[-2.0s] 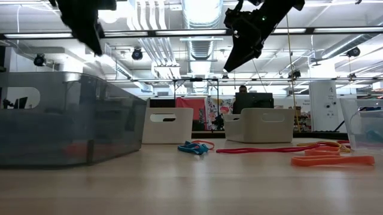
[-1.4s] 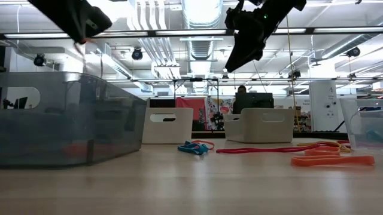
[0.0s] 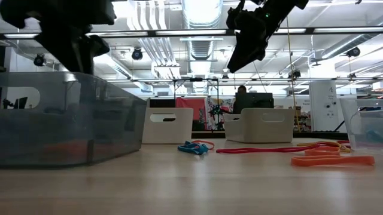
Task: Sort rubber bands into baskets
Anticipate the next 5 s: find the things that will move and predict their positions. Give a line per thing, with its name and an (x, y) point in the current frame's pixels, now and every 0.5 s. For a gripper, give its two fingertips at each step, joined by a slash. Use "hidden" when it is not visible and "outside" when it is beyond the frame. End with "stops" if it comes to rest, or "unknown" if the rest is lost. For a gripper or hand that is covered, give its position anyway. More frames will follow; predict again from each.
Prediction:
robot's left gripper: (90, 81)/(82, 78) (114, 89)/(111, 89) (110, 112)/(108, 114) (114, 121)/(113, 123) (106, 140)/(104, 143) (113, 133)/(111, 136) (113, 140)/(111, 142) (111, 145)/(110, 145) (112, 129)/(112, 129) (120, 101)/(120, 101) (137, 59)/(137, 59)

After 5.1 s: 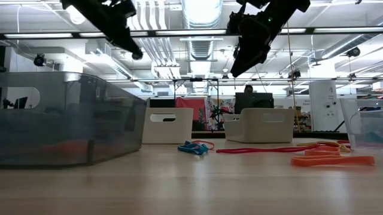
small dark rubber band: hidden hidden hidden hidden hidden hidden hidden hidden (155, 76) (160, 91) (163, 96)
robot's left gripper: (141, 55)/(141, 55) (127, 87)/(127, 87) (113, 116)/(115, 115) (115, 132)/(119, 132) (113, 142)/(115, 143) (111, 135)/(111, 135) (118, 95)/(118, 95) (144, 59)/(144, 59) (158, 70)/(158, 70) (164, 83)/(164, 83) (164, 86)/(166, 85)
robot's right gripper: (232, 73)/(234, 75) (232, 73)/(234, 75) (232, 73)/(234, 75) (232, 73)/(234, 75) (232, 73)/(234, 75) (232, 73)/(234, 75) (232, 73)/(234, 75) (237, 76)/(239, 78) (239, 76)/(241, 78) (239, 72)/(241, 75) (239, 72)/(241, 75)

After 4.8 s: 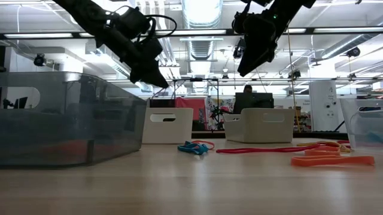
blue rubber band: (196, 148) (196, 148) (196, 148) (196, 148) (196, 148) (196, 148) (196, 148) (195, 148) (192, 142) (194, 127) (215, 99)
robot's left gripper: (165, 86)/(166, 85) (164, 82)/(167, 80) (152, 54)/(152, 51) (136, 40)/(134, 36) (133, 45)/(131, 41) (132, 40)/(129, 35) stops
robot's right gripper: (239, 72)/(241, 75) (239, 72)/(241, 74) (228, 55)/(230, 61) (220, 71)/(222, 77) (199, 93)/(202, 97) (202, 129)/(203, 128) (204, 145)/(203, 140) (203, 155)/(202, 152) (192, 137)/(192, 136) (195, 109)/(195, 109) (213, 88)/(213, 88)

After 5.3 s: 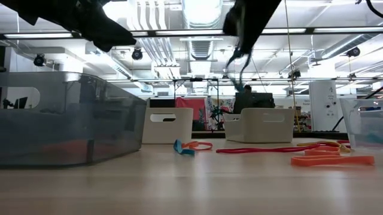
blue rubber band: (238, 70) (301, 51) (352, 35) hidden hidden hidden (375, 139) stops
robot's right gripper: (247, 50)/(247, 50) (308, 5)/(308, 5) (379, 17)/(379, 17) outside outside outside outside (307, 24)/(307, 33) (281, 68)/(279, 73) (270, 127)/(265, 124) (261, 147)/(258, 145)

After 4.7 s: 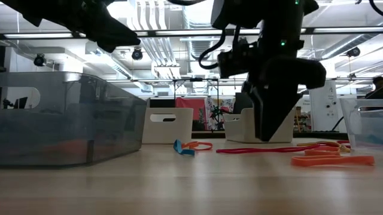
long red rubber band: (267, 149) (267, 149) (266, 149) (239, 127) (158, 75) (163, 78) (168, 82) (168, 102) hidden hidden hidden
robot's left gripper: (138, 42)/(135, 37) (138, 42)/(135, 38) (138, 42)/(135, 38) (137, 40)/(135, 35) (122, 5)/outside outside (115, 0)/outside (117, 0)/outside (117, 1)/outside (119, 10)/(114, 3) (125, 17)/(121, 11)
robot's right gripper: (263, 140)/(259, 137) (261, 151)/(259, 149) (258, 149)/(258, 149) (225, 96)/(225, 96) (164, 39)/(164, 39) (162, 37)/(162, 37) (174, 53)/(174, 53) (171, 74)/(171, 74) (167, 79)/(169, 79) (184, 64)/(187, 66) (231, 64)/(234, 67)

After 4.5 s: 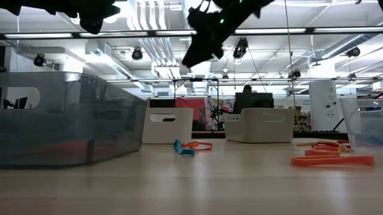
robot's left gripper: (119, 10)/(114, 3) (125, 17)/(121, 11) (126, 18)/(122, 13) stops
robot's right gripper: (184, 64)/(187, 66) (231, 64)/(234, 67) (260, 86)/(265, 90) (295, 109)/(302, 109) (307, 142)/(315, 139) (307, 149)/(314, 146) (306, 146)/(306, 146) (263, 91)/(263, 91) (272, 95)/(272, 95) (299, 140)/(305, 139) (301, 145)/(311, 141)

